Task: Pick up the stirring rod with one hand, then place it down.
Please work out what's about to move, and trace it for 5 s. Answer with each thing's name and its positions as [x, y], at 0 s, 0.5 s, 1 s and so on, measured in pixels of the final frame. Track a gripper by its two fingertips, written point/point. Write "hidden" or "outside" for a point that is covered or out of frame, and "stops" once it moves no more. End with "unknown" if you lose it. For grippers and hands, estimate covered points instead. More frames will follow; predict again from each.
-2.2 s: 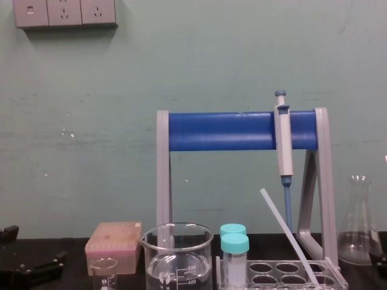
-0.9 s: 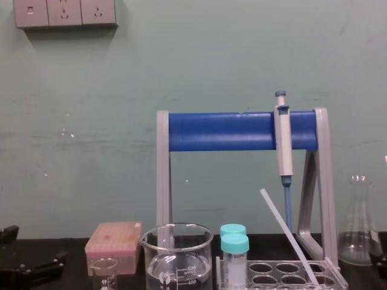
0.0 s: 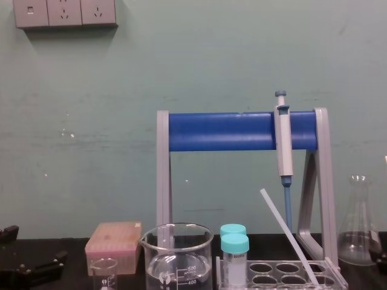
white stirring rod: [299, 253] [299, 253] [299, 253] [299, 253] [299, 253] [299, 253] [299, 253] [299, 253] [298, 224] [296, 151] [305, 150]
right gripper: [372, 256]/[386, 235] [338, 202]/[380, 179] [284, 192]/[319, 172] [257, 219]/[287, 205] [254, 232]/[283, 218] [257, 230]/[281, 219] [262, 227]/[278, 220] [267, 225]/[277, 221] [271, 193]/[278, 190] [276, 116]/[282, 113] [287, 113]/[294, 110]

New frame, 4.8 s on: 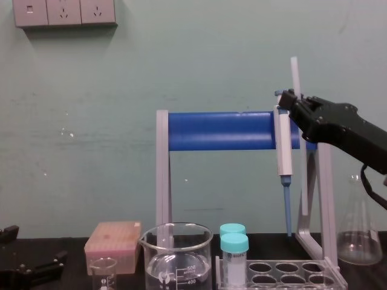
white stirring rod: [301, 137] [312, 170] [311, 168] [311, 167] [311, 167] [311, 167] [311, 167] [311, 167] [311, 167] [311, 167] [312, 179]
right gripper: [284, 100]/[291, 95] [293, 134]/[300, 131] [292, 132]/[299, 129] [292, 131]/[299, 128] [292, 130]/[299, 127] [292, 130]/[299, 127] [292, 130]/[299, 127] [292, 130]/[299, 127] [292, 130]/[299, 127] [292, 130]/[299, 127] [292, 142]/[299, 139]

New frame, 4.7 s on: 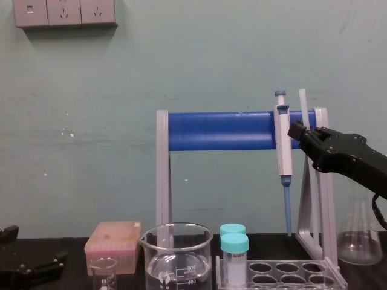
white stirring rod: [311, 167] [313, 185] [313, 202] [307, 216] [302, 231] [301, 243] [301, 245] [299, 253] stops
right gripper: [292, 130]/[299, 127] [292, 148]/[299, 145] [289, 164]/[297, 161] [283, 179]/[290, 176] [278, 194]/[284, 191] [274, 209]/[281, 206] [273, 209]/[281, 205] [266, 211]/[282, 203] [265, 215]/[290, 203] [290, 227]/[319, 216] [315, 239]/[348, 229]

